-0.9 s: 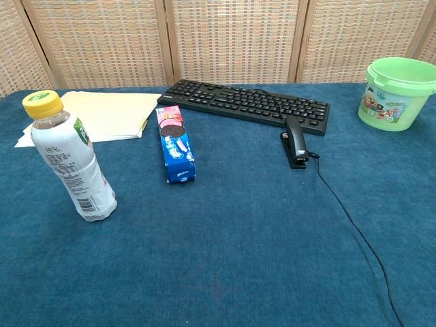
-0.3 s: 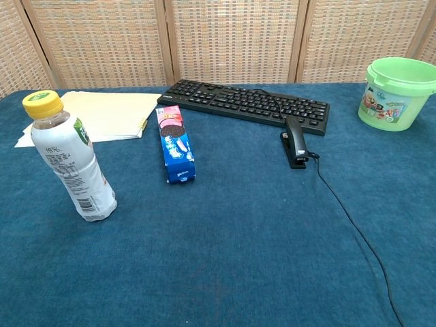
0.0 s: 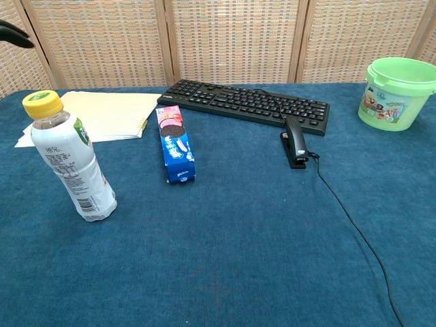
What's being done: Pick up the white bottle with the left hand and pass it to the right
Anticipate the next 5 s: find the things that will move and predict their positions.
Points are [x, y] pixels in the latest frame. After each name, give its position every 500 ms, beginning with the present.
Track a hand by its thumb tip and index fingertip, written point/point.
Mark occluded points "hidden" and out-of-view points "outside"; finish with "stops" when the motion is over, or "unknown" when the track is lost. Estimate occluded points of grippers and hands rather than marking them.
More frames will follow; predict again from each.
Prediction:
white bottle with yellow cap: [72, 159] [72, 159] [72, 159] [71, 158] [79, 105] [164, 63] [244, 36] [277, 32] [289, 30] [288, 30] [291, 28]
left robot hand: [0, 119]/[33, 46] [23, 145]/[94, 69] [47, 160]/[103, 102] [56, 159]/[87, 123] [64, 102]/[91, 70] [150, 50]/[170, 24] [234, 15]/[244, 0] [271, 5]/[274, 0] outside outside outside
right robot hand: outside outside outside outside outside outside [407, 85]/[375, 33] [338, 89]/[311, 34] [279, 78]/[264, 35] [255, 70]/[252, 40] [259, 68]/[264, 41]

